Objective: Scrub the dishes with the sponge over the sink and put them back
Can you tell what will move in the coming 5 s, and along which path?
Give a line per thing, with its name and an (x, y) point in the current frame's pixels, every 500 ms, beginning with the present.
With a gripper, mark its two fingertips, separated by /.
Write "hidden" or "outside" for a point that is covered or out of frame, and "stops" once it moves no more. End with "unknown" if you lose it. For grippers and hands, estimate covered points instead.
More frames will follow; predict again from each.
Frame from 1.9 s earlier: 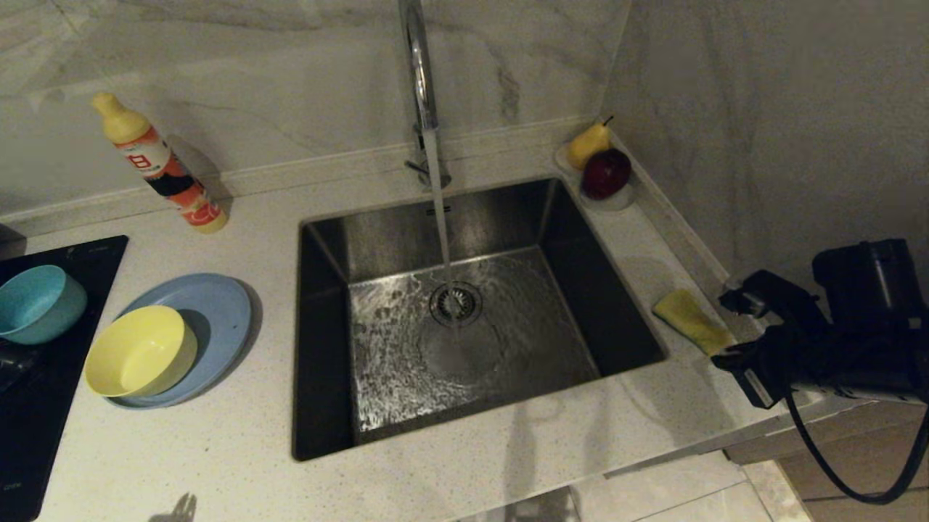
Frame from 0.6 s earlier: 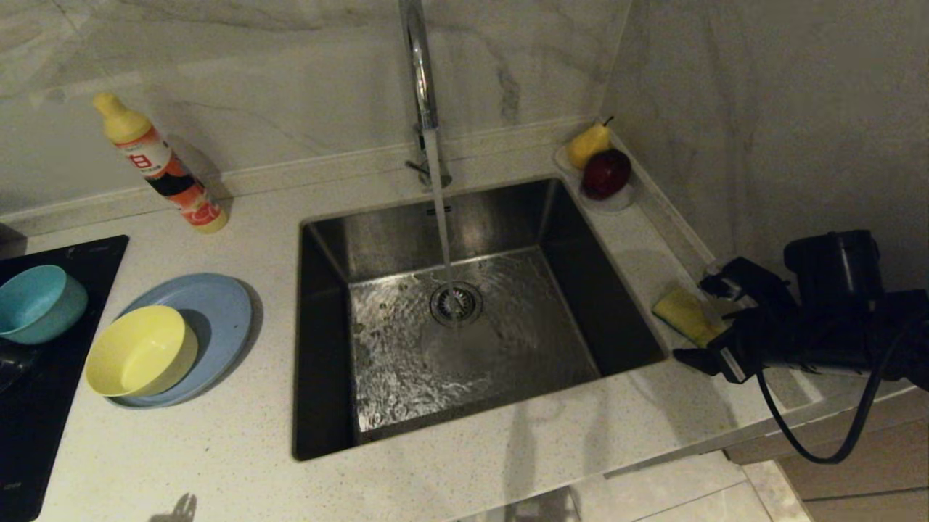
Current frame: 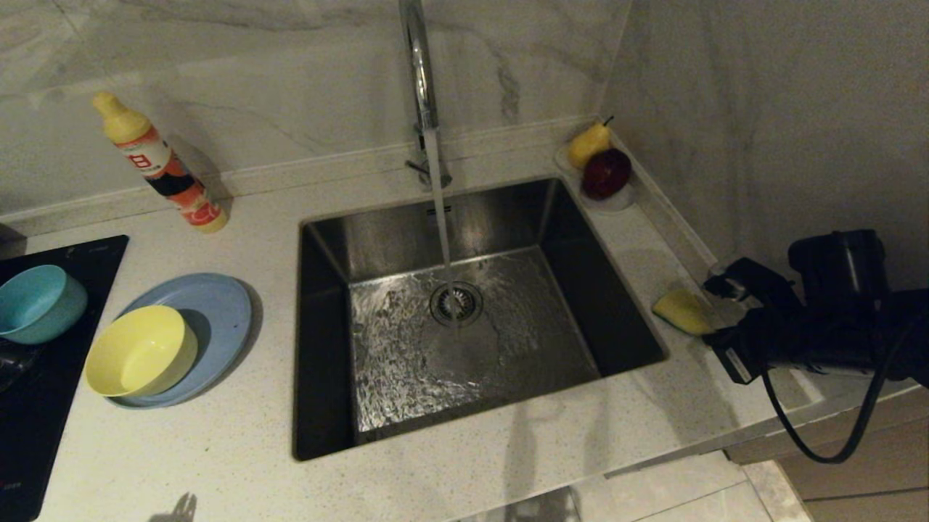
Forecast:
yellow-green sponge: (691, 316) (687, 311) (658, 328) (628, 347) (596, 365) (552, 385) (489, 436) (474, 422) (501, 391) (523, 368) (525, 367)
robot's right gripper: (702, 340)/(706, 337) (701, 334)/(702, 333) (680, 325)/(681, 324) (644, 369)/(645, 368) (620, 408)/(622, 407) (570, 428)/(572, 427) (511, 486)/(512, 484) (484, 472)/(486, 470) (517, 434)/(519, 432) (540, 412)/(542, 410) (540, 408)/(542, 407)

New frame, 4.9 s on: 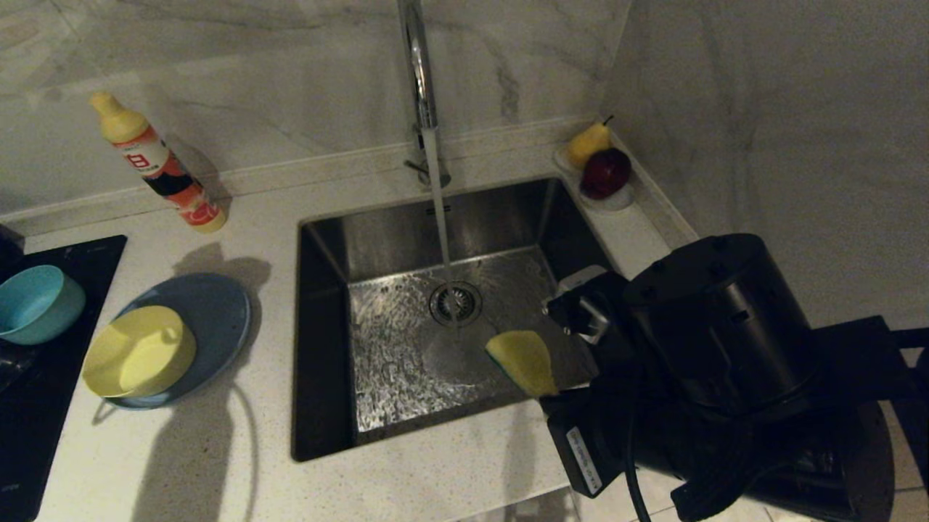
teal bowl: (38, 304) (38, 304) (38, 304) (38, 304) (38, 304) (38, 304) (38, 304) (37, 305) (32, 310) (27, 312) (46, 274)

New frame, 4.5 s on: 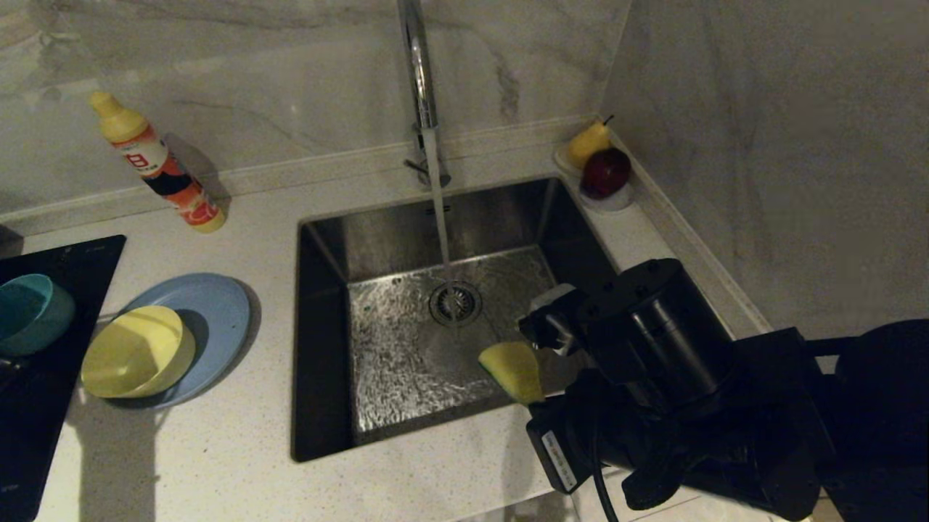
yellow-green sponge: (514, 374) (517, 371) (521, 368) (524, 365) (527, 361) (532, 356) (541, 353) (546, 349) (548, 346) (552, 344) (559, 346)
teal bowl: (26, 315) (45, 277) (64, 239) (91, 205) (245, 237) (356, 262) (406, 255) (422, 256) stops
robot's left gripper: outside outside outside (66, 244)/(67, 242) (217, 257)/(218, 257) (325, 277)/(326, 276) (374, 268)/(375, 268) (393, 271)/(394, 271) (391, 277)/(391, 276) (395, 276)/(396, 276) (388, 282)/(388, 282)
robot's right gripper: (530, 415)/(531, 414) (530, 414)/(531, 413) (531, 412)/(532, 411) (539, 406)/(541, 405) (543, 403)/(545, 402) (547, 396)/(549, 395) (555, 395)/(556, 394) (561, 390)/(562, 389) (561, 386)/(563, 385) (566, 382)/(568, 382) (575, 388)/(576, 387)

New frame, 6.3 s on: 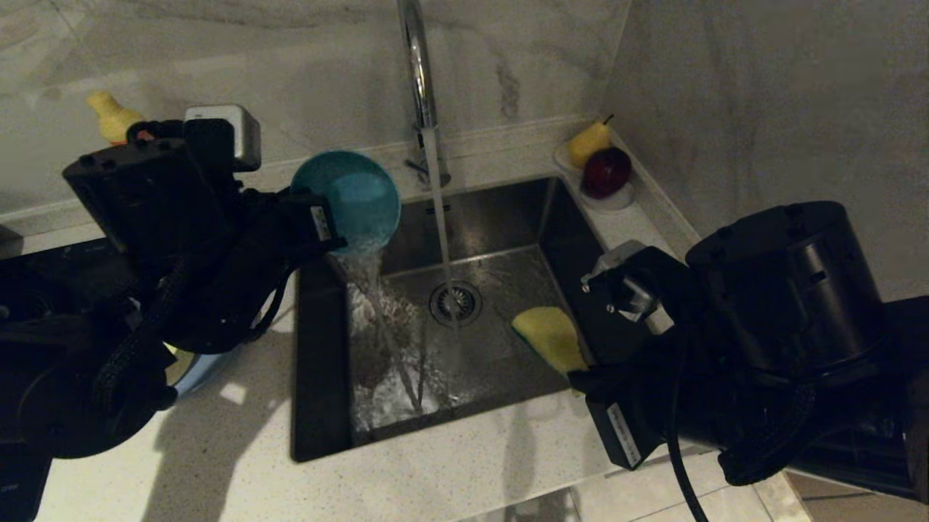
yellow-green sponge: (555, 344) (550, 347) (545, 355) (540, 368) (535, 381) (516, 391) (480, 396) (459, 397) (447, 341) (463, 295) (468, 282)
teal bowl: (345, 203) (324, 179) (316, 179) (331, 216) (345, 253) (374, 257) (418, 223) (431, 240) (434, 248) stops
robot's left gripper: (299, 191)/(300, 191) (284, 166)/(285, 166) (256, 152)/(258, 152) (269, 185)/(271, 185) (301, 239)/(302, 239) (329, 251)/(330, 251) (371, 225)/(372, 224) (385, 237)/(386, 237) stops
robot's right gripper: (569, 383)/(571, 382) (568, 387)/(569, 386) (561, 392)/(562, 391) (553, 412)/(555, 411) (553, 420)/(554, 418) (566, 455)/(568, 453) (500, 449)/(502, 448) (473, 447)/(475, 447) (450, 375)/(452, 375) (475, 308)/(476, 309) (483, 312)/(485, 313)

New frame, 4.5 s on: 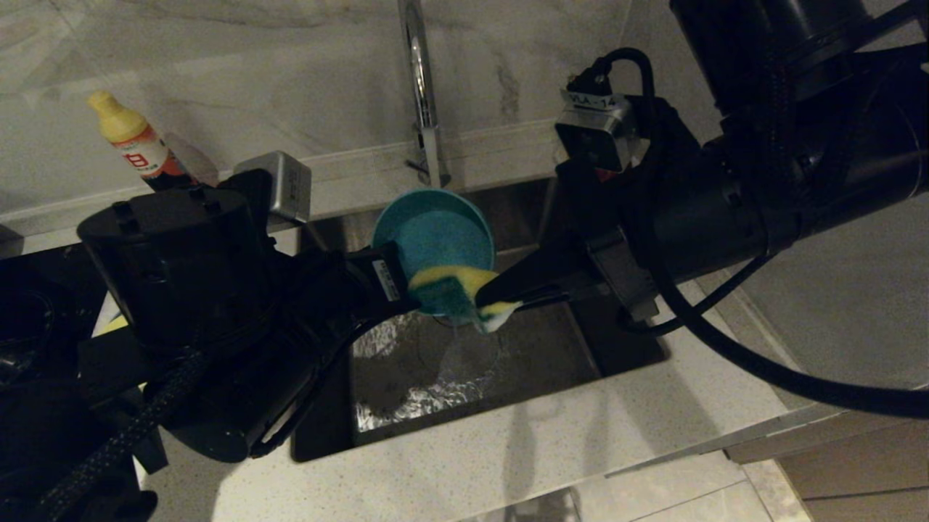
yellow-green sponge: (463, 296) (468, 283) (472, 270) (480, 268) (480, 268) (471, 266) (464, 261) stops
teal bowl: (433, 252) (432, 249) (431, 250) (434, 258) (440, 267) (445, 272) (450, 278) (450, 280) (443, 273) (439, 267) (437, 265)
robot's left gripper: (387, 246)/(388, 246) (385, 241)/(386, 241) (385, 238)/(386, 238) (385, 246)/(387, 246) (393, 249)/(395, 249) (396, 250)/(398, 250) (405, 260)/(406, 260) (403, 263)/(404, 263) (391, 248)/(393, 248) (387, 243)/(388, 243) (384, 243)/(385, 243)
robot's right gripper: (472, 310)/(473, 311) (484, 313)/(486, 314) (465, 291)/(467, 292) (479, 271)/(480, 272) (466, 262)/(467, 264) (451, 255)/(452, 256) (447, 243)/(448, 244) (455, 234)/(457, 235) (470, 256)/(472, 257) (474, 255)/(476, 256) (480, 262)/(482, 264)

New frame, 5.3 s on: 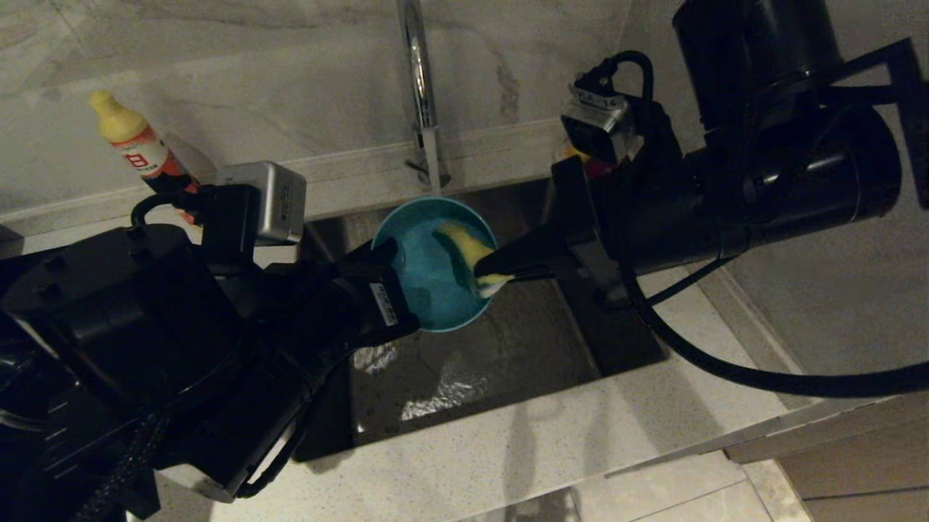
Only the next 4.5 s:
yellow-green sponge: (470, 258) (462, 260) (453, 262) (446, 263) (454, 252) (452, 239) (461, 231) (502, 211) (543, 192) (565, 181)
teal bowl: (436, 264) (436, 267) (437, 270) (438, 272) (428, 269) (417, 263) (416, 266) (413, 268) stops
robot's left gripper: (385, 243)/(387, 243) (385, 238)/(386, 238) (384, 242)/(386, 242) (385, 249)/(386, 249) (376, 244)/(377, 244) (366, 242)/(368, 242) (368, 246)/(370, 246) (367, 246)/(369, 246) (362, 246)/(363, 246) (375, 259)/(376, 259)
robot's right gripper: (469, 278)/(470, 279) (432, 284)/(434, 285) (442, 280)/(444, 280) (458, 260)/(460, 260) (464, 257)/(466, 258) (467, 251)/(468, 252) (471, 232)/(472, 233) (479, 224)/(481, 226) (532, 185)/(533, 187) (595, 209)/(596, 210)

